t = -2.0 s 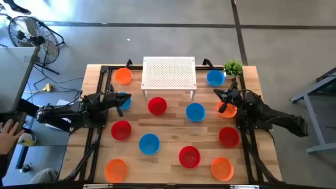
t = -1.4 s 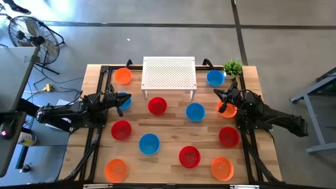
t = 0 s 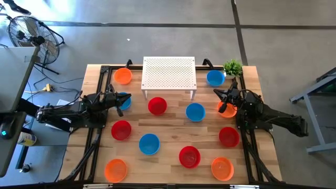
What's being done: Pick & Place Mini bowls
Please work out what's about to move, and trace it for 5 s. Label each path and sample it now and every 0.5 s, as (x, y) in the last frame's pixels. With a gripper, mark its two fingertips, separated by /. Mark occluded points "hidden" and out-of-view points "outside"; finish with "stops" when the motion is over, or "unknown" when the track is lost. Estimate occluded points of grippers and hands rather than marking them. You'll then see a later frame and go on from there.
blue mini bowl: (195, 112) (195, 112) (195, 112) (195, 112) (195, 112) (195, 112) (195, 112) (194, 114) (192, 117) (184, 96) (175, 70)
robot's right gripper: (213, 90)/(213, 90) (213, 90)/(213, 90) (214, 90)/(214, 90) (215, 87)/(215, 87) (211, 91)/(211, 91) (199, 109)/(199, 109) (198, 123)/(199, 118) (197, 123)/(197, 121) (193, 127)/(193, 127) (179, 119)/(179, 119) (171, 78)/(171, 78)

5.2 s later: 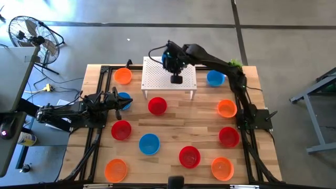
robot's right gripper: (171, 71)/(171, 71) (169, 69)/(169, 69) (169, 67)/(169, 67) (169, 69)/(169, 66) (164, 74)/(164, 73) (168, 74)/(168, 74) (169, 71)/(169, 71) (162, 82)/(162, 82) (149, 92)/(149, 92) (172, 96)/(172, 96) (201, 98)/(201, 98)

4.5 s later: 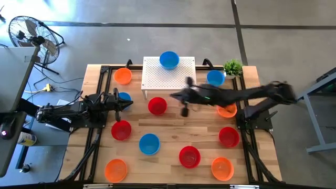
robot's left gripper: (133, 102)/(133, 103) (134, 102)/(134, 102) (135, 102)/(135, 102) (138, 106)/(138, 106) (139, 108)/(139, 108) (143, 114)/(143, 115) (144, 128)/(144, 129) (136, 142)/(136, 143) (124, 155)/(123, 162) (122, 155)/(122, 161) (121, 160)/(120, 164)
robot's right gripper: (172, 96)/(172, 96) (201, 98)/(201, 98) (202, 100)/(202, 100) (202, 100)/(202, 100) (202, 101)/(202, 101) (203, 99)/(203, 99) (203, 100)/(203, 100) (202, 101)/(202, 101) (201, 104)/(201, 104) stops

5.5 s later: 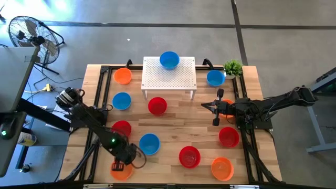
orange mini bowl: (121, 169) (136, 139) (154, 87) (154, 81) (153, 76) (155, 75) stops
robot's left gripper: (123, 158)/(123, 159) (135, 128)/(135, 128) (147, 81)/(147, 81) (146, 72)/(146, 72) (147, 73)/(147, 73) (145, 72)/(147, 73) (146, 73)/(148, 74) (142, 65)/(144, 66) (150, 69)/(151, 71) (155, 78)/(155, 79) (156, 86)/(156, 86)

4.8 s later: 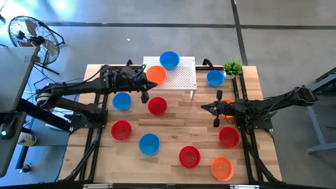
robot's left gripper: (157, 84)/(157, 84) (152, 84)/(152, 84) (155, 86)/(155, 86) (151, 88)/(151, 88) (150, 88)/(150, 88) (149, 90)/(149, 90) stops
robot's right gripper: (201, 107)/(201, 107) (201, 105)/(201, 105) (201, 103)/(201, 103) (202, 100)/(202, 100) (202, 102)/(202, 102) (202, 98)/(202, 98) (204, 102)/(204, 101) (209, 110)/(211, 106) (207, 115)/(210, 109) (215, 123)/(220, 118) (218, 135)/(223, 132)

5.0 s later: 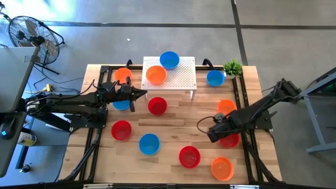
red mini bowl: (229, 137) (229, 137) (214, 131) (203, 117) (200, 113) (200, 114) (193, 117) (185, 93) (182, 77) stops
robot's right gripper: (218, 135)/(223, 132) (217, 137)/(220, 136) (205, 137)/(206, 136) (196, 124)/(196, 123) (197, 123)/(199, 119) (198, 125)/(199, 122) (191, 126)/(191, 126) (181, 104)/(181, 104) (178, 85)/(178, 85) (175, 86)/(175, 84) (172, 86)/(173, 83)

